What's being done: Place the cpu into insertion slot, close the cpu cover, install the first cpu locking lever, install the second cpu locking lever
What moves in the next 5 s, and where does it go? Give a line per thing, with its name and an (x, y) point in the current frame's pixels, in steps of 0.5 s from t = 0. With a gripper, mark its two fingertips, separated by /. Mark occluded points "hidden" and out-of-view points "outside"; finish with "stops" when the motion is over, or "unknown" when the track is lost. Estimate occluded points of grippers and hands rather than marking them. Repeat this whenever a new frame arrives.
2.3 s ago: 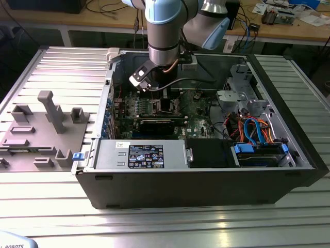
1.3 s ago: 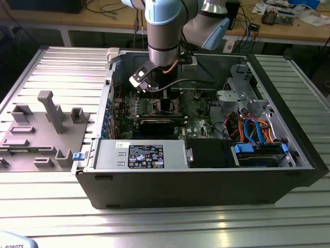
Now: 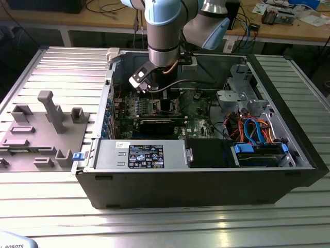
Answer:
gripper: (165, 114)/(164, 103) (165, 112)/(165, 101) (165, 112)/(165, 101) (165, 111)/(165, 100) (165, 108)/(164, 101) (165, 105)/(165, 105) (165, 103)/(165, 103) (164, 102)/(164, 102) (165, 100)/(165, 100) (165, 96)/(165, 96) (166, 92)/(166, 91)

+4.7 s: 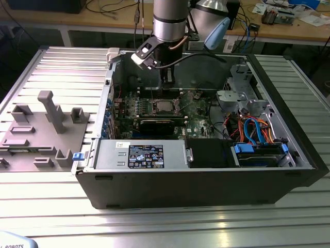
gripper: (165, 94)/(165, 94) (166, 90)/(166, 90) (166, 89)/(166, 89) (166, 89)/(166, 89) (166, 89)/(166, 89) (167, 89)/(167, 89) (167, 89)/(167, 89) (168, 89)/(168, 89) (169, 89)/(169, 89) stops

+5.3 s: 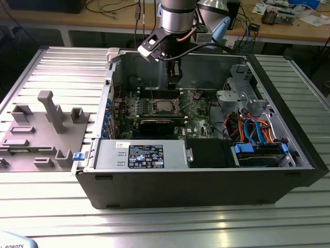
gripper: (171, 89)/(171, 89) (172, 89)/(172, 89) (173, 89)/(173, 89) (174, 89)/(174, 89) (176, 89)/(176, 89) (177, 89)/(177, 89) (178, 89)/(178, 89) (180, 89)/(180, 89) (181, 89)/(181, 89) stops

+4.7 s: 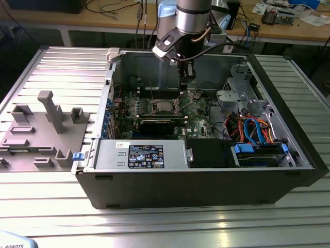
gripper: (182, 89)/(182, 89) (184, 89)/(183, 89) (184, 89)/(184, 89) (185, 89)/(185, 89) (186, 89)/(186, 89) (187, 89)/(187, 89) (188, 89)/(188, 89) stops

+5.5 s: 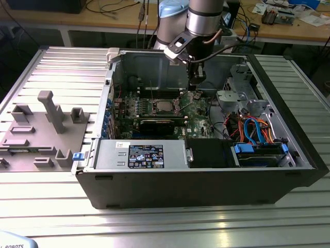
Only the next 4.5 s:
gripper: (191, 90)/(191, 90) (192, 90)/(192, 90) (194, 91)/(194, 91) (195, 91)/(195, 91) (197, 91)/(197, 91) (198, 91)/(197, 91) (198, 92)/(198, 92) (198, 95)/(198, 95) stops

